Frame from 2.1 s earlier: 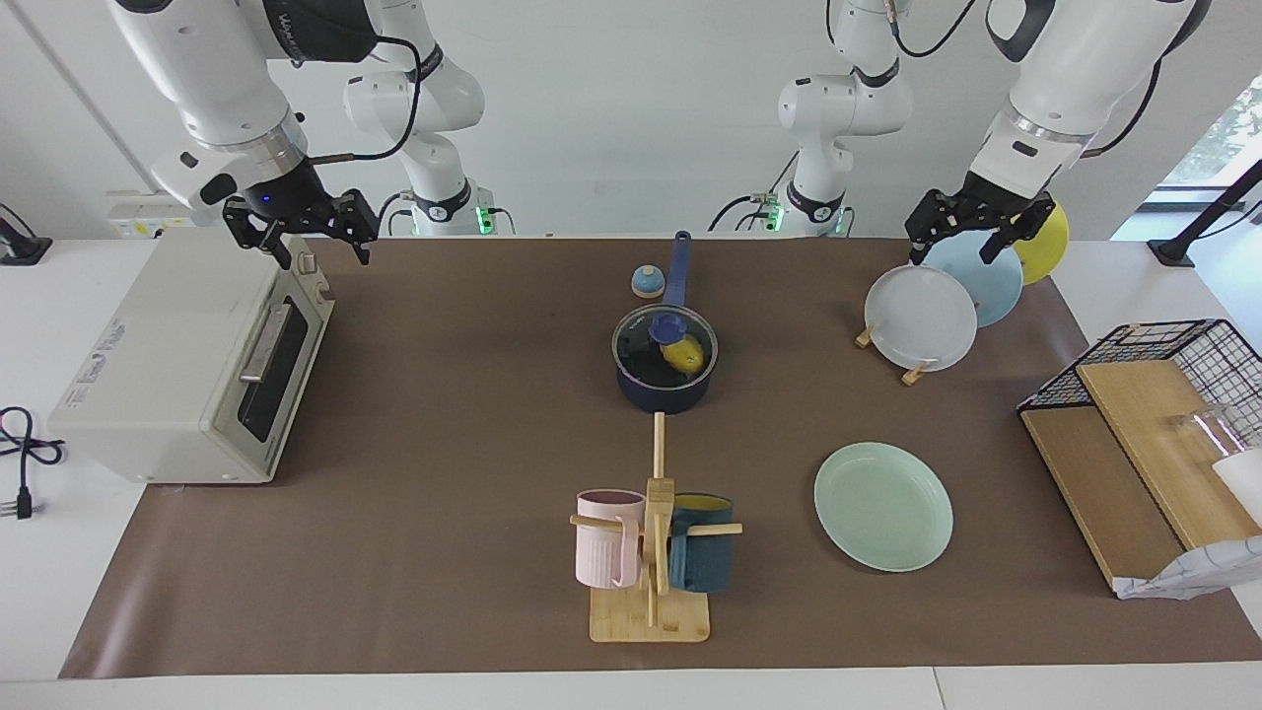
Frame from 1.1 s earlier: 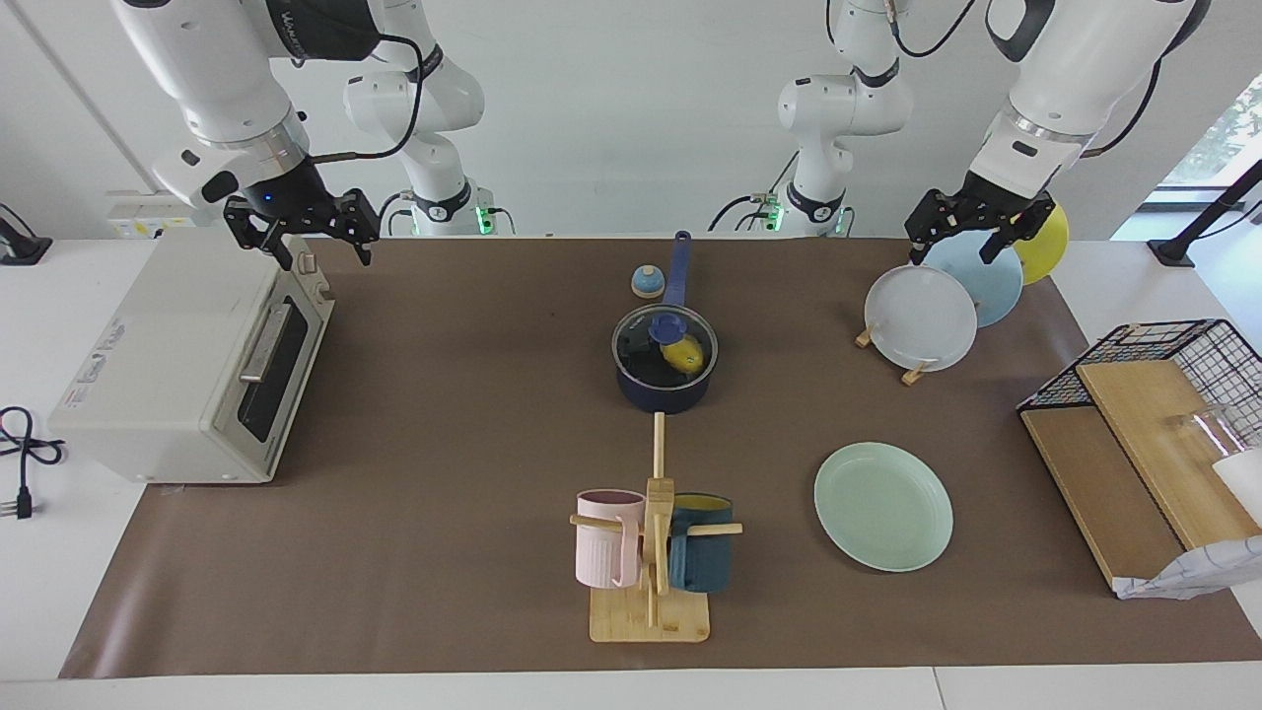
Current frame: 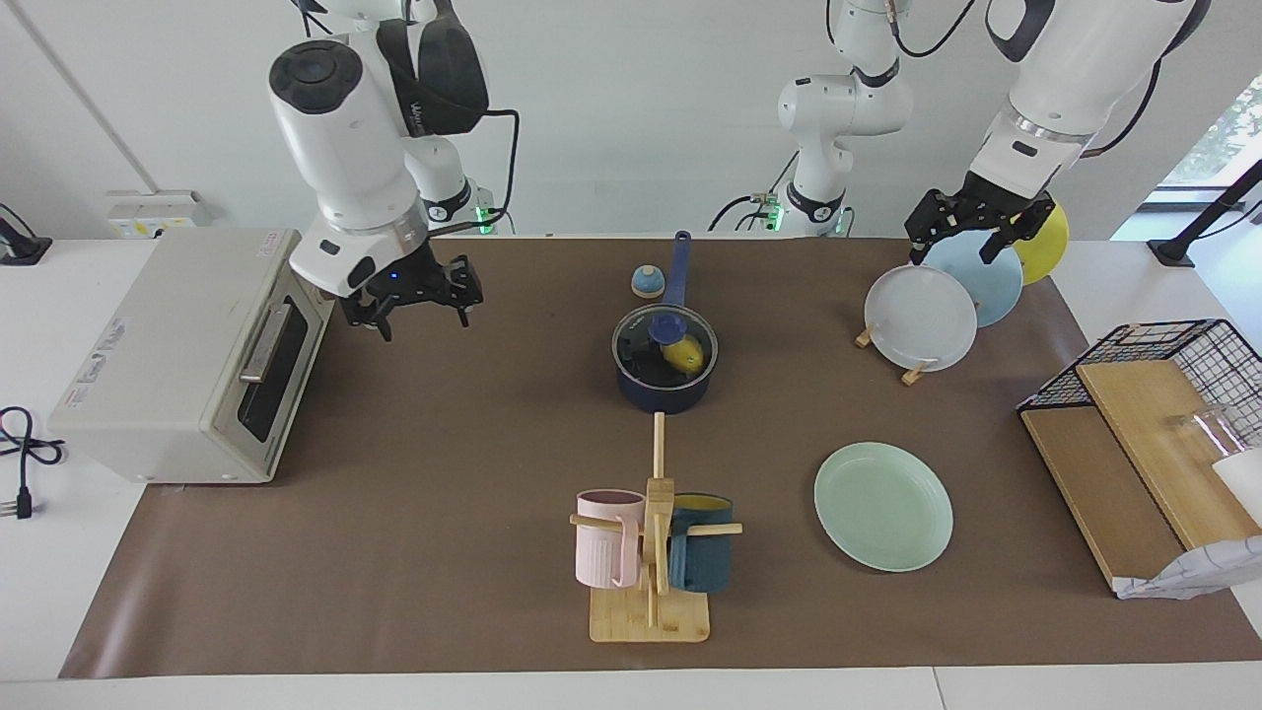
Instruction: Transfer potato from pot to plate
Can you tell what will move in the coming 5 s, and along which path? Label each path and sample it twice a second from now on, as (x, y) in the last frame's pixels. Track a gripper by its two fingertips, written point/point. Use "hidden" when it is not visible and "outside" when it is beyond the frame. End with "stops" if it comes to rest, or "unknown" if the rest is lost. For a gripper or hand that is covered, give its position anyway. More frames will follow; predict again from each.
robot's right gripper: (392, 335)/(463, 322) (556, 299)/(622, 296) (648, 297)/(709, 291) (655, 333)/(709, 327) (646, 339)/(699, 334) (640, 343)/(692, 338) stops

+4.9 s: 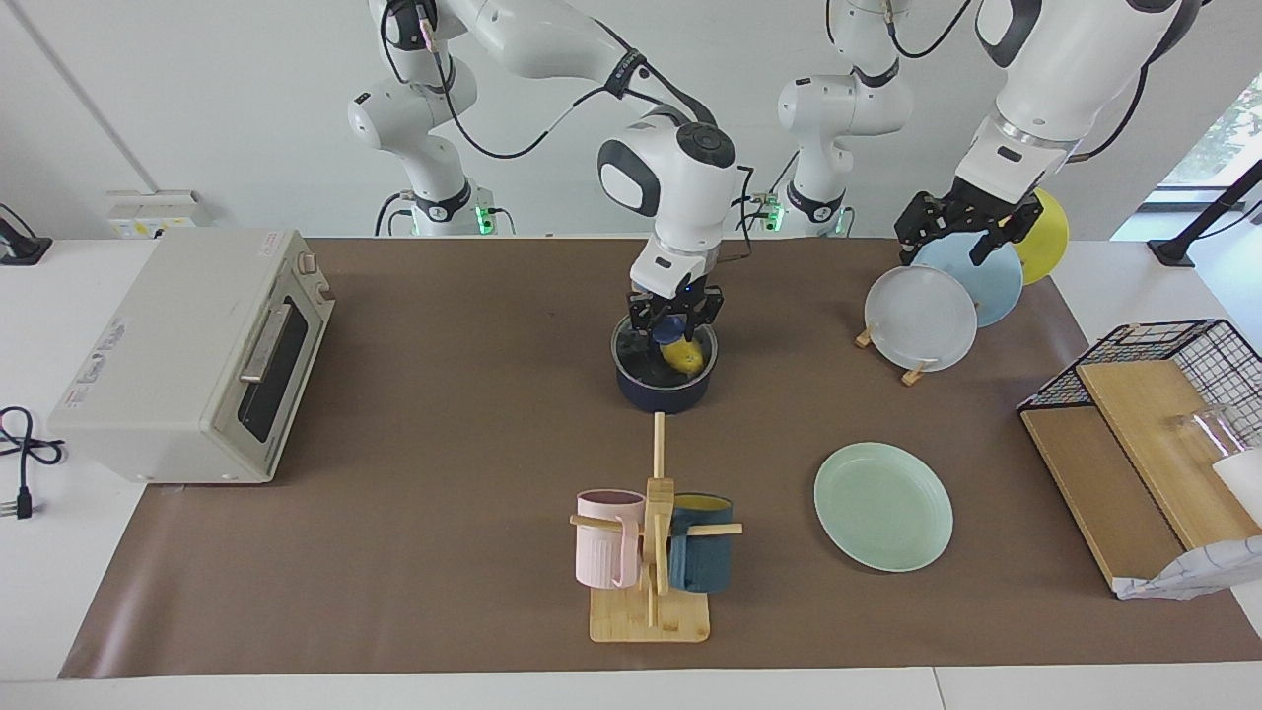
glass lid with blue knob: (665, 343) (665, 340) (605, 364) (500, 409) (444, 441) (416, 452) stops
robot's left gripper: (910, 261)/(975, 259) (910, 261)/(976, 259) (857, 276)/(920, 272) (736, 293)/(794, 284) (660, 340)/(713, 332) (648, 350)/(698, 342) (641, 359)/(689, 348) stops
robot's right gripper: (649, 343)/(685, 340) (648, 335)/(686, 332) (592, 357)/(631, 349) (457, 416)/(497, 403) (409, 445)/(448, 431) (386, 453)/(426, 442) (379, 453)/(432, 441) (372, 390)/(436, 380) (333, 303)/(404, 295) (328, 288)/(399, 281) (324, 287)/(394, 281)

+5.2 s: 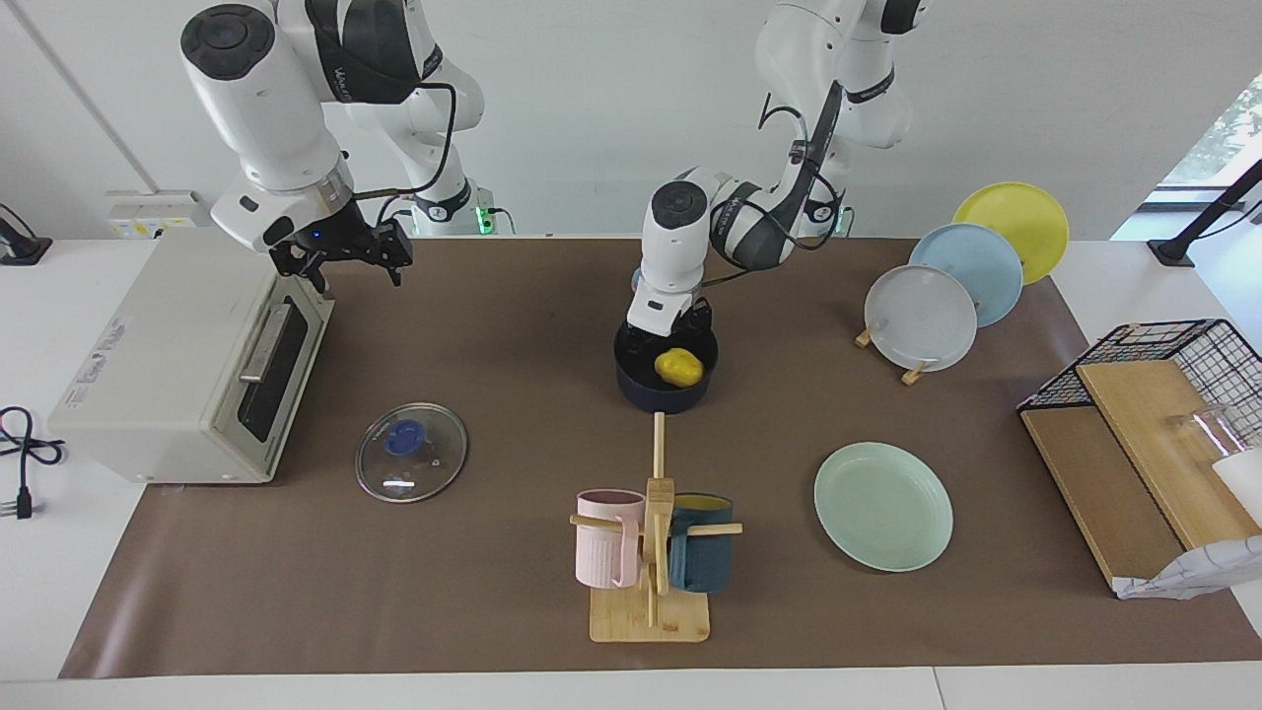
yellow potato: (678, 367) (680, 365) (679, 367) (677, 370) (677, 371) (682, 359) (716, 340) (813, 373) (898, 466) (908, 505) (899, 523)
robot's left gripper: (639, 358)/(685, 343) (648, 366)/(692, 346) (649, 373)/(691, 352) (646, 380)/(687, 359) (654, 383)/(685, 366) (655, 369)/(688, 354) (678, 334)/(715, 320) (789, 367)/(832, 360) (880, 456)/(925, 457) (892, 511)/(937, 514) (875, 509)/(919, 513)

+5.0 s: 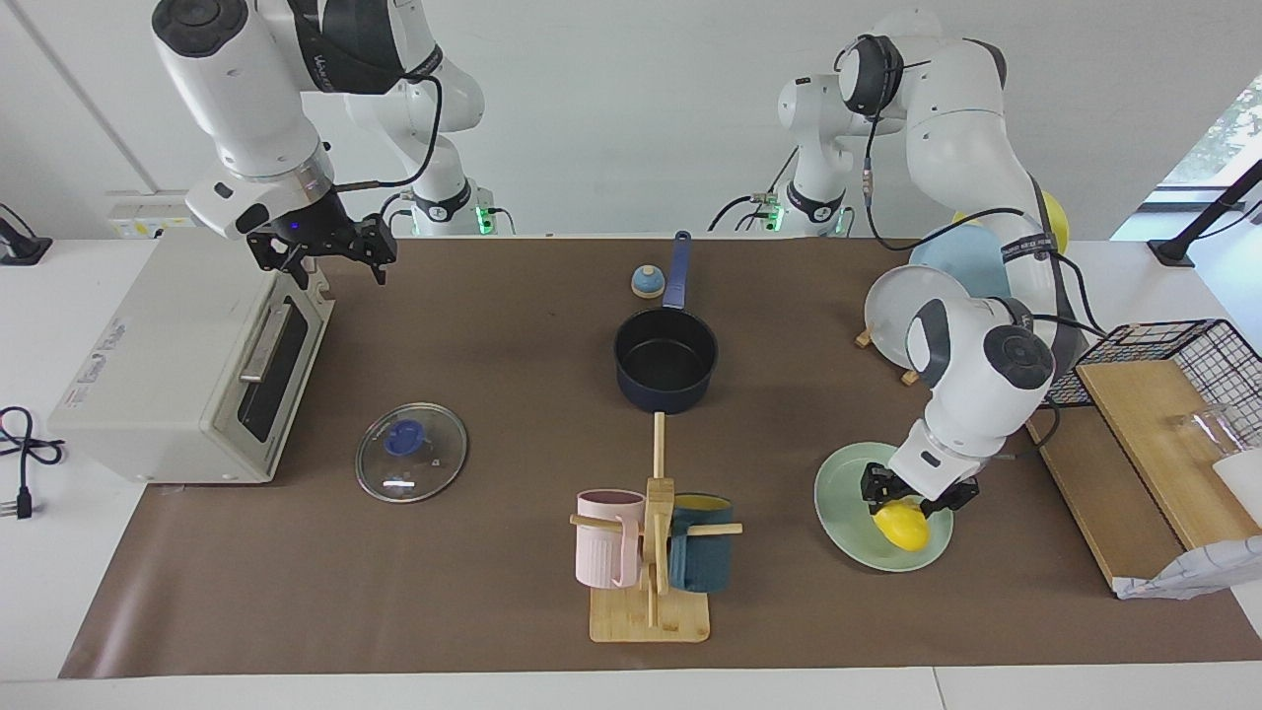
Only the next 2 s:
robot's left gripper: (874, 509)/(918, 513) (887, 492)/(949, 497) (947, 406)/(1018, 409) (971, 266)/(1044, 267) (938, 261)/(1005, 261)

